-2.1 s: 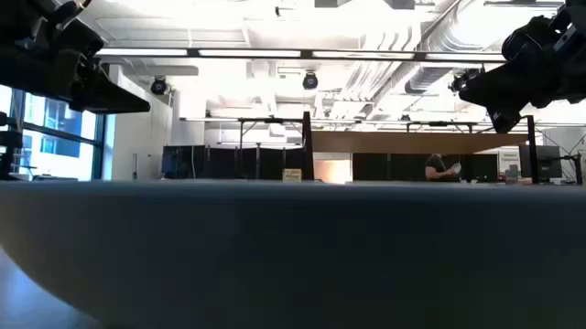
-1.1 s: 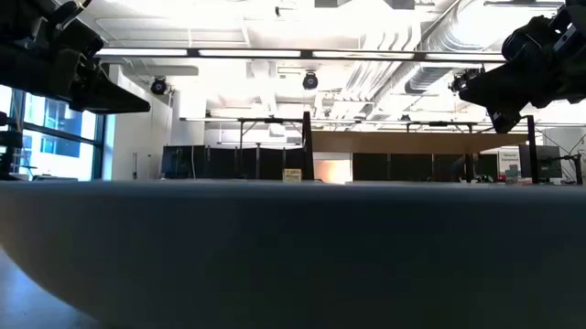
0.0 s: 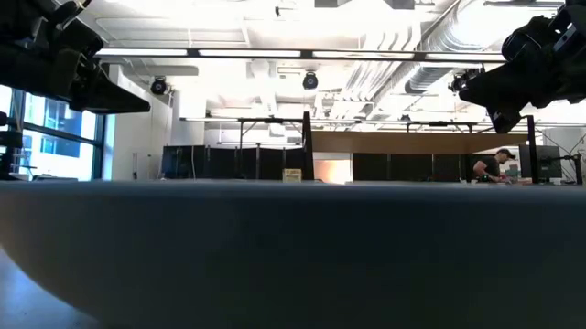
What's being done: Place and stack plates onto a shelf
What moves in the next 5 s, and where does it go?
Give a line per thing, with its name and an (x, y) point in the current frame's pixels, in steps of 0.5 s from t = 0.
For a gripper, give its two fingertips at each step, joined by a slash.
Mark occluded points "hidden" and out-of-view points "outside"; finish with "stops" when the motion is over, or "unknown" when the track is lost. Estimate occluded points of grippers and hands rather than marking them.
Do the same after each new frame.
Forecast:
robot's left gripper: (150, 108)/(149, 106) (150, 108)/(149, 106) (151, 103)/(150, 97) (155, 78)/(155, 64) (152, 35)/(149, 19) (148, 22)/(144, 5) outside outside (182, 18)/(184, 4) (187, 22)/(188, 8) (187, 24)/(188, 9)
robot's right gripper: (466, 88)/(461, 96) (466, 88)/(461, 96) (466, 88)/(461, 96) (464, 88)/(461, 97) (462, 41)/(457, 52) outside outside (452, 52)/(454, 75) (458, 105)/(465, 125) (469, 172)/(479, 183) (484, 221)/(494, 224)

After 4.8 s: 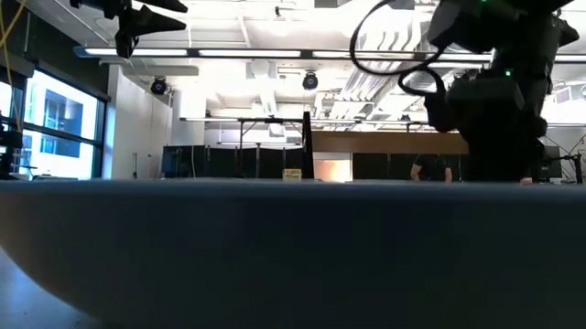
red plate: hidden hidden hidden hidden hidden hidden hidden (520, 183) (498, 132) (471, 67) (435, 66)
robot's right gripper: (476, 203)/(485, 210) (482, 225)/(490, 227) (485, 211)/(489, 212) (488, 204)/(490, 204) (480, 203)/(486, 204) (493, 231)/(498, 228) (502, 217)/(503, 217) (491, 173)/(492, 173) (473, 108)/(473, 108) (449, 14)/(449, 14) (412, 42)/(412, 42)

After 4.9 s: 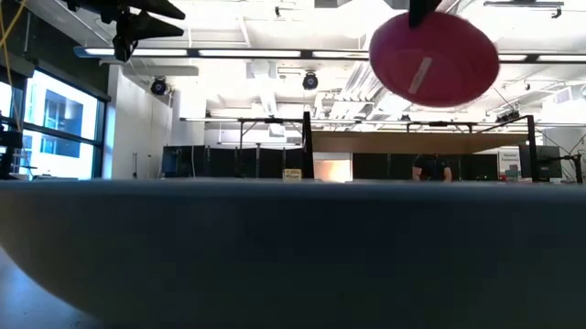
red plate: (434, 59) (437, 93) (443, 104) (449, 114) (454, 123) stops
robot's left gripper: (184, 31)/(186, 18) (183, 34)/(185, 21) (184, 35)/(185, 22) (184, 35)/(185, 22) (184, 35)/(185, 22) (184, 35)/(185, 22) (183, 35)/(185, 22) (183, 32)/(184, 18) (168, 85)/(171, 72) (150, 118)/(157, 105) (174, 91)/(178, 71)
robot's right gripper: (414, 31)/(414, 31) (426, 85)/(426, 85) (442, 111)/(442, 111) (439, 119)/(439, 119) (440, 121)/(440, 121) (437, 121)/(439, 119) (421, 103)/(424, 103) (409, 81)/(414, 86) (409, 64)/(415, 69) (412, 64)/(418, 69) (434, 58)/(439, 64)

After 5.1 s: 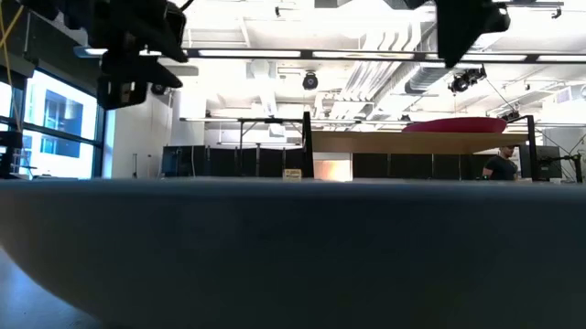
robot's left gripper: (180, 84)/(184, 64) (190, 102)/(195, 77) (178, 125)/(184, 97) (220, 122)/(229, 92) (205, 178)/(216, 154) (197, 189)/(208, 166) (189, 203)/(200, 180) (178, 203)/(188, 179) (179, 193)/(189, 166) (238, 73)/(247, 40) (227, 113)/(237, 92)
robot's right gripper: (444, 62)/(449, 69) (463, 80)/(471, 86) (453, 79)/(461, 85) (451, 78)/(458, 84) stops

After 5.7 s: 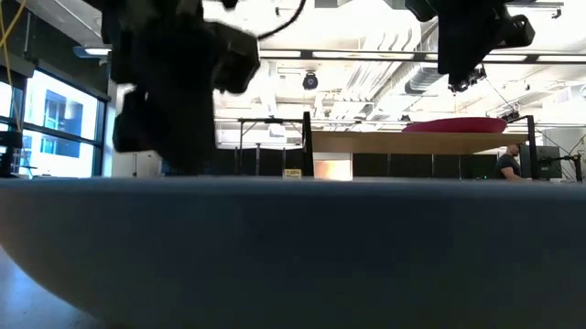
blue-grey plate: (316, 251) (316, 251) (316, 251) (293, 164) (266, 113) (240, 62) (215, 84) (205, 83) (222, 87) (245, 93) (260, 96)
robot's left gripper: (198, 183)/(208, 165) (184, 220)/(194, 205) (183, 232)/(192, 219) (190, 226)/(191, 225) (187, 205)/(187, 205) (211, 151)/(211, 151) (208, 130)/(208, 130) (198, 113)/(198, 113) (216, 105)/(216, 105) (222, 106)/(222, 106) (223, 109)/(223, 108)
robot's right gripper: (444, 76)/(452, 83) (443, 75)/(450, 82) (443, 75)/(450, 82) (443, 75)/(450, 82) (432, 65)/(441, 74) (421, 59)/(430, 68) (384, 52)/(395, 64) (318, 22)/(330, 43) (309, 0)/(316, 17) (318, 18)/(325, 30) (329, 71)/(337, 80)

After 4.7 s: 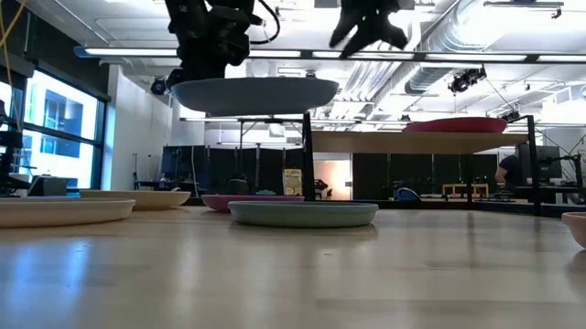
blue-grey plate: (255, 96) (263, 95) (272, 95) (282, 94) (297, 91) (312, 88) (333, 83) (383, 68) (425, 59) (432, 76) (439, 94)
robot's left gripper: (222, 108)/(222, 108) (224, 108)/(224, 108) (230, 107)/(230, 107) (239, 103)/(239, 103) (240, 103)/(244, 99) (240, 101)/(247, 92) (241, 77)/(248, 66) stops
robot's right gripper: (333, 50)/(340, 59) (327, 78)/(336, 86) (335, 96)/(345, 103) (341, 100)/(341, 101) (343, 101)/(343, 101) (354, 103)/(354, 103) (381, 72)/(381, 72) (430, 47)/(430, 47) (468, 51)/(468, 51) (481, 59)/(481, 59) (474, 93)/(474, 93)

